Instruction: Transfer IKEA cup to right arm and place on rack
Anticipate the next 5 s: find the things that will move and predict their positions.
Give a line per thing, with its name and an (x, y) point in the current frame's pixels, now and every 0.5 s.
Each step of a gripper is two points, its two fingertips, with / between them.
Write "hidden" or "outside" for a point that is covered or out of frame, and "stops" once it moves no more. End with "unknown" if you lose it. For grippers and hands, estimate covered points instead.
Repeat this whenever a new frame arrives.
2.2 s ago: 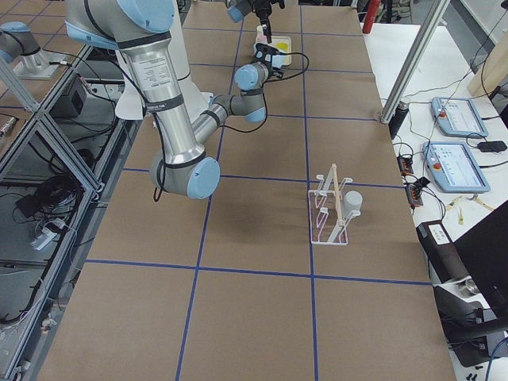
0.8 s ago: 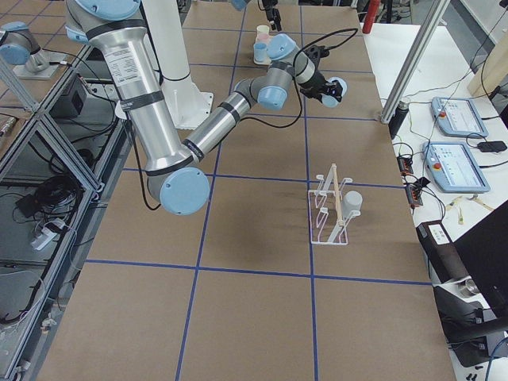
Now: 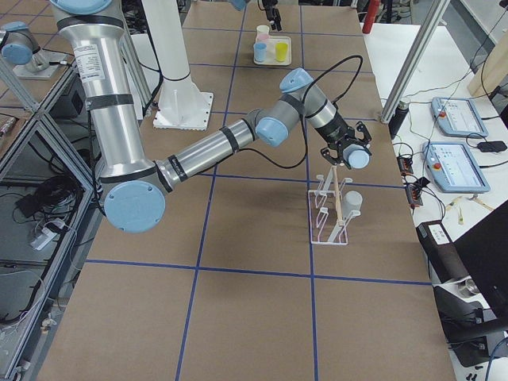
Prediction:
light blue cup: (356, 156) (359, 171) (362, 185) (366, 199) (367, 206) (369, 213) (366, 214) (364, 215) (363, 215) (361, 216) (359, 218)
robot's right gripper: (351, 166)/(369, 154) (358, 187)/(374, 173) (363, 204)/(378, 190) (366, 209)/(379, 195) (370, 219)/(382, 205) (369, 220)/(381, 206) (366, 220)/(378, 206) (363, 221)/(375, 207) stops

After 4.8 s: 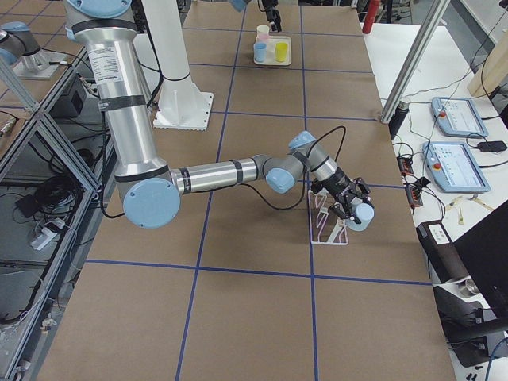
robot's left gripper: (280, 33)/(275, 32) (280, 33)/(275, 32) (280, 33)/(275, 32) (284, 29)/(278, 30) (286, 25)/(280, 29) (288, 26)/(283, 31) (289, 27)/(284, 32) (289, 28)/(284, 34) (291, 33)/(287, 40) (290, 37)/(286, 44) (287, 42)/(285, 47)
robot's right gripper: (360, 223)/(372, 209) (357, 222)/(373, 203) (357, 208)/(373, 188) (339, 182)/(360, 165) (320, 153)/(343, 148) (308, 130)/(328, 134) (298, 126)/(317, 131) (287, 123)/(305, 130) (281, 118)/(299, 125) stops

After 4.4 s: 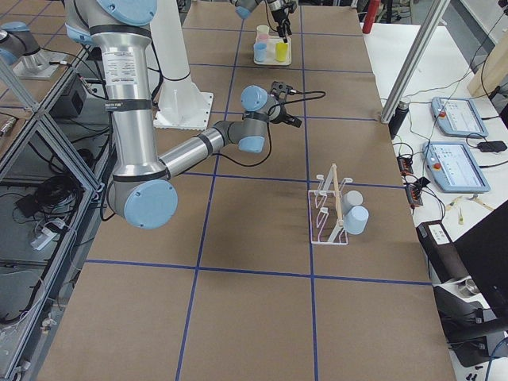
yellow cup: (281, 52) (282, 52) (282, 52) (283, 52) (281, 46) (280, 41) (272, 47) (263, 53) (255, 59) stops
robot's left gripper: (290, 36)/(286, 44) (288, 41)/(285, 47) (286, 45)/(285, 47) (286, 46)/(286, 46) (287, 39)/(287, 39) (284, 35)/(284, 35) (275, 41)/(275, 41) (263, 50)/(263, 50) (258, 56)/(258, 56) stops
robot's right gripper: (279, 118)/(297, 125) (278, 118)/(296, 125) (277, 118)/(296, 125) (277, 119)/(295, 126) (273, 117)/(291, 123) (264, 102)/(282, 108) (255, 83)/(272, 88) (249, 75)/(266, 79) (247, 70)/(265, 74) (245, 65)/(262, 70) (244, 64)/(261, 69)

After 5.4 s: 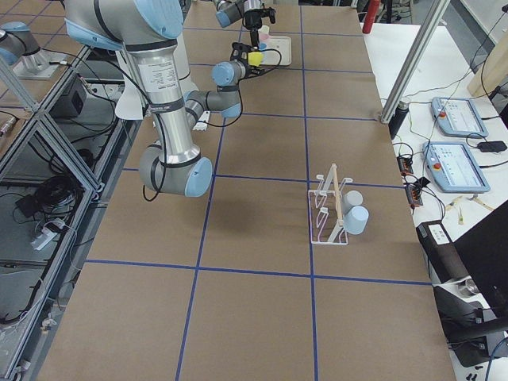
yellow cup: (255, 59) (256, 61) (258, 64) (271, 77) (289, 90) (310, 102) (331, 115) (342, 128) (349, 143) (354, 157) (353, 168)
robot's left gripper: (257, 58)/(257, 58) (257, 58)/(257, 58) (259, 58)/(257, 53) (269, 51)/(267, 49) (282, 38)/(276, 41) (285, 30)/(278, 35) stops
robot's right gripper: (246, 65)/(261, 69) (248, 65)/(261, 69) (250, 69)/(263, 72) (262, 80)/(274, 83) (284, 105)/(295, 105) (307, 119)/(319, 111) (329, 126)/(342, 112) (345, 138)/(358, 124) (351, 153)/(364, 140) (354, 169)/(367, 157) (352, 182)/(365, 171)

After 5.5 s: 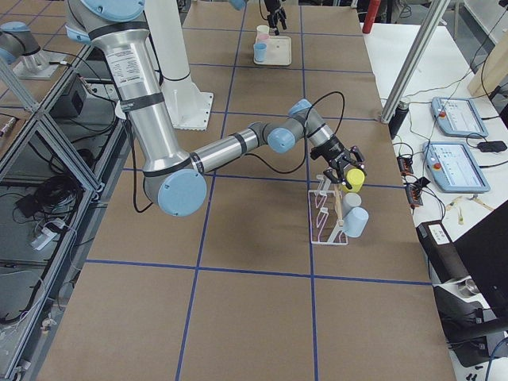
robot's left gripper: (285, 31)/(278, 36) (285, 31)/(278, 36) (285, 31)/(278, 36) (285, 31)/(278, 36) (285, 31)/(278, 36) (285, 31)/(279, 36) (287, 29)/(281, 36) (280, 22)/(272, 29) (274, 19)/(267, 26) (271, 19)/(264, 26) (272, 22)/(265, 29)
robot's right gripper: (351, 189)/(364, 177) (350, 187)/(362, 175) (347, 185)/(359, 173) (344, 186)/(360, 169) (342, 173)/(359, 156) (329, 154)/(348, 142) (310, 125)/(328, 122) (295, 105)/(309, 110) (285, 101)/(298, 108) stops

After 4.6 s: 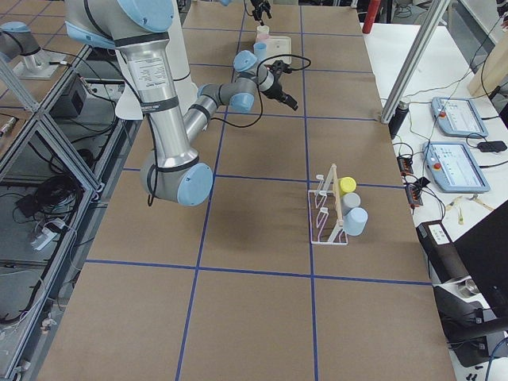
cream white cup: (263, 33) (263, 33) (262, 34) (261, 34) (264, 27) (271, 15) (275, 8) (273, 18) (271, 28) (267, 40) (263, 52)
robot's left gripper: (271, 20)/(264, 27) (271, 23)/(265, 29) (269, 28)/(267, 29) (266, 30)/(266, 30) (270, 22)/(270, 22) (277, 6)/(277, 6) outside (280, 8)/(280, 8) (275, 26)/(275, 26) (268, 41)/(268, 41) (266, 52)/(266, 52)
robot's right gripper: (283, 102)/(296, 109) (282, 102)/(296, 109) (282, 102)/(296, 109) (282, 102)/(296, 109) (280, 99)/(294, 106) (277, 99)/(291, 105) (270, 95)/(284, 101) (258, 87)/(273, 93) (252, 80)/(268, 86) (251, 78)/(267, 84) (249, 76)/(266, 82)

